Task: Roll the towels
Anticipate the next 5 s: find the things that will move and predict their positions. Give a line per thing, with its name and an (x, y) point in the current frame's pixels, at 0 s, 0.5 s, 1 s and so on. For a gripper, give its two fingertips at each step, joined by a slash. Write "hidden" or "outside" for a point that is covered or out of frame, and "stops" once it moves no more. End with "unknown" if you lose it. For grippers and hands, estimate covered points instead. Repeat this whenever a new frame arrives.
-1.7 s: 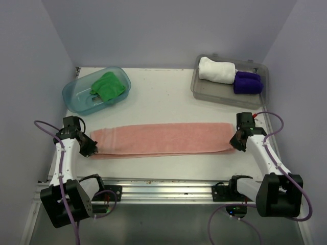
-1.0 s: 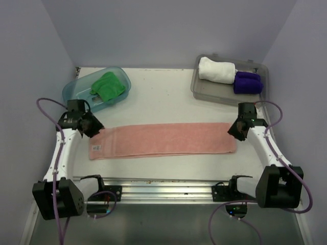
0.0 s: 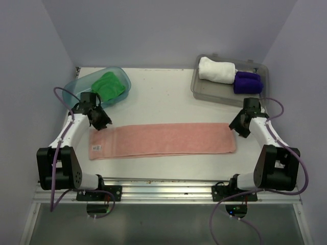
pink towel: (163, 140) (163, 140) (172, 139) (178, 137) (169, 137) (152, 138) (149, 140) stops
robot's left gripper: (107, 126)/(111, 123) (110, 144)/(114, 141) (117, 141)/(121, 138) (126, 139)/(131, 137) (114, 137)/(117, 135) (114, 138)/(117, 136) (114, 139)/(117, 136) (110, 135)/(113, 133) (110, 144)/(110, 144) (113, 145)/(113, 145) (109, 143)/(109, 143)
robot's right gripper: (232, 129)/(239, 134) (228, 140)/(236, 145) (240, 139)/(240, 139) (240, 113)/(240, 113) (192, 110)/(192, 110) (133, 125)/(133, 125) (123, 134)/(124, 134) (124, 135)/(124, 135) (123, 135)/(123, 135) (120, 138)/(121, 138) (124, 135)/(134, 132)

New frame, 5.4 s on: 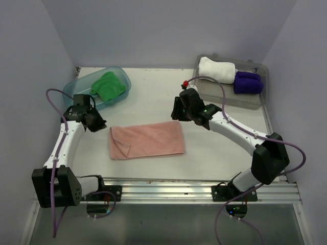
pink towel: (147, 140) (149, 140) (161, 140) (166, 144) (167, 144) (167, 137) stops
robot's left gripper: (106, 126)/(106, 126) (125, 141)/(125, 141) (124, 137)/(125, 137) (141, 113)/(141, 113) (149, 137)/(149, 137) (151, 119)/(152, 119) (162, 137)/(162, 137) (161, 159)/(161, 159) (153, 124)/(153, 124) (154, 116)/(154, 116) (151, 111)/(152, 111)
robot's right gripper: (172, 116)/(178, 116) (169, 126)/(171, 126) (188, 133)/(189, 133) (186, 154)/(188, 154) (180, 147)/(183, 147) (176, 149)/(180, 148) (175, 151)/(179, 151) (181, 154)/(184, 154) (175, 129)/(178, 129) (174, 121)/(177, 120) (170, 109)/(172, 109)

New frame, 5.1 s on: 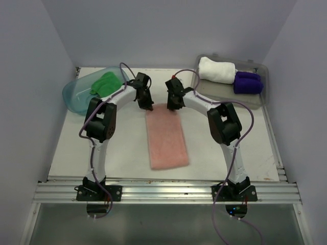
pink towel: (166, 137) (161, 135) (161, 135) (161, 135) (161, 135) (161, 135) (161, 135) (161, 130) (162, 124) (162, 122) (162, 121)
robot's left gripper: (152, 109)/(152, 109) (149, 102)/(151, 102) (146, 129)/(150, 129) (139, 158)/(148, 156) (141, 165)/(148, 164) (142, 167)/(147, 166) (145, 166)/(145, 166) (147, 150)/(147, 150) (146, 134)/(146, 134) (146, 132)/(147, 132) (150, 126)/(154, 125)
robot's right gripper: (170, 108)/(172, 108) (171, 104)/(177, 104) (174, 140)/(181, 139) (176, 163)/(184, 161) (174, 163)/(181, 162) (176, 165)/(182, 163) (179, 165)/(179, 165) (178, 152)/(178, 152) (178, 136)/(178, 136) (177, 131)/(177, 131) (177, 131)/(177, 131)

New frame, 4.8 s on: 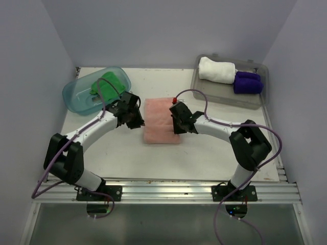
pink towel: (161, 121) (162, 121) (164, 121) (165, 121) (166, 124) (168, 128) (169, 131) stops
robot's left gripper: (141, 126)/(144, 125) (158, 129)/(160, 129) (160, 130)/(161, 130) (159, 130)/(160, 130) (154, 128)/(154, 127) (154, 128)/(154, 128) (152, 127)/(153, 127) (151, 118)/(151, 117) (150, 127)/(151, 127) (147, 117)/(148, 117) (150, 133)/(150, 133)
robot's right gripper: (177, 130)/(177, 130) (176, 131)/(176, 131) (177, 130)/(182, 129) (172, 132)/(172, 132) (172, 132)/(172, 132) (169, 140)/(169, 140) (166, 148)/(166, 148) (166, 149)/(166, 149) (167, 149)/(167, 149) (167, 139)/(169, 139) (171, 144)/(171, 144)

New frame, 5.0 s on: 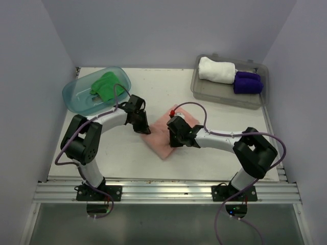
pink towel: (170, 132) (170, 133) (170, 132) (169, 133) (168, 136) (167, 137) (167, 138) (166, 139) (163, 141) (160, 145) (160, 148)
robot's left gripper: (150, 133)/(150, 133) (145, 120)/(147, 119) (131, 127)/(133, 126) (132, 140)/(138, 138) (136, 147)/(150, 142) (138, 145)/(149, 138) (146, 142)/(146, 141) (145, 143)/(145, 143) (142, 144)/(143, 144) (127, 145)/(136, 139) (132, 147)/(139, 142)
robot's right gripper: (171, 144)/(171, 144) (170, 141)/(179, 138) (157, 157)/(165, 147) (158, 152)/(158, 152) (154, 154)/(154, 153) (154, 155)/(155, 155) (154, 157)/(158, 154) (145, 152)/(154, 143) (148, 153)/(149, 152) (144, 154)/(144, 154) (146, 155)/(147, 155)

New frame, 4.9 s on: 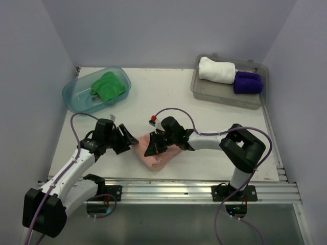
robot's left gripper: (130, 147)/(138, 142) (140, 145)/(147, 141) (141, 144)/(148, 140) (144, 137)/(151, 134) (144, 138)/(149, 136) (148, 143)/(152, 141) (154, 145)/(157, 143) (155, 145)/(158, 143) (155, 145)/(158, 143) (151, 144)/(155, 142) (144, 142)/(149, 140)
robot's right gripper: (146, 155)/(146, 155) (148, 153)/(148, 153) (149, 153)/(149, 153) (148, 154)/(149, 154) (148, 153)/(148, 153) (148, 154)/(148, 154) (149, 152)/(154, 153) (152, 157)/(161, 155) (150, 161)/(158, 157) (155, 160)/(155, 160) (153, 160)/(153, 160)

